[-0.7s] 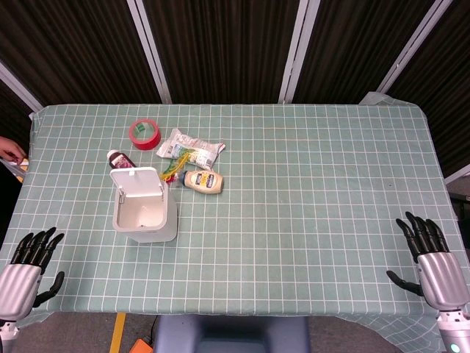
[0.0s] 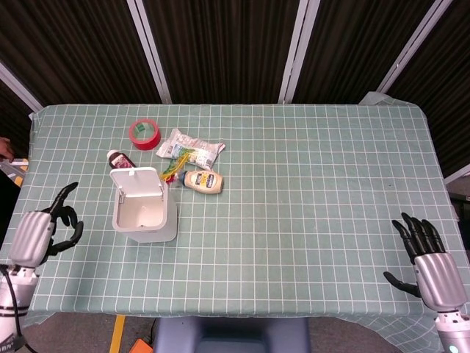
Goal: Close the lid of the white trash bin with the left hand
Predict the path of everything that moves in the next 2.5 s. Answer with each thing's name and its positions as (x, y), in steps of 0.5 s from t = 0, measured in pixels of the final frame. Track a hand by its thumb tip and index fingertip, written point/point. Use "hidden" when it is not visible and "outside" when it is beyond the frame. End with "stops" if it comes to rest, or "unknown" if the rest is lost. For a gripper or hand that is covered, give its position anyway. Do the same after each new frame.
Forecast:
white trash bin lid: (137, 182) (137, 182) (138, 183) (140, 194) (141, 206) (140, 204)
left robot hand: (81, 222)/(77, 184) (125, 195)/(132, 166) (131, 193)/(138, 165) (125, 218)/(135, 193) (114, 247)/(126, 217) (92, 256)/(101, 217)
right robot hand: (385, 274)/(393, 221) (381, 276)/(386, 224) (382, 275)/(388, 223) (380, 277)/(385, 225) (378, 280)/(382, 228) (378, 281)/(381, 229)

